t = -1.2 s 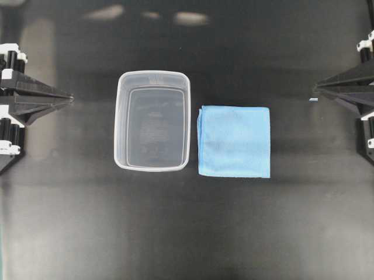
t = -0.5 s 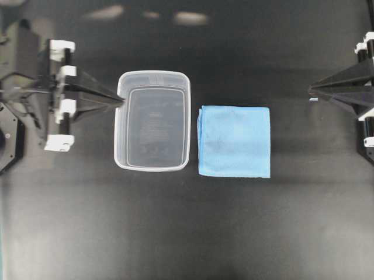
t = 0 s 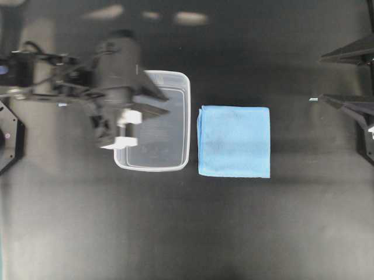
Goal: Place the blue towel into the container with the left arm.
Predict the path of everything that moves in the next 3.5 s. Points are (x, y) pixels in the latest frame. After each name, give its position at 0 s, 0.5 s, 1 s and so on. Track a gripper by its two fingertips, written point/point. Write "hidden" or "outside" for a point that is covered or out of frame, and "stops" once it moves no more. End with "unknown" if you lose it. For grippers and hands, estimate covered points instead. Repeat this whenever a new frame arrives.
blue folded towel: (234, 142) (234, 142) (234, 142) (234, 143) (205, 122) (176, 100) (161, 99) (156, 113)
robot's left gripper: (170, 90)/(170, 111) (230, 90)/(231, 131) (237, 117)/(236, 152) (232, 140)/(232, 148) (240, 121)/(240, 127) (164, 81)/(165, 88) (152, 91)/(152, 98) (154, 87)/(155, 121)
robot's right gripper: (325, 100)/(323, 53) (336, 97)/(334, 49) (341, 96)/(338, 48) (340, 97)/(338, 49) (351, 94)/(346, 47) (355, 93)/(350, 45) stops

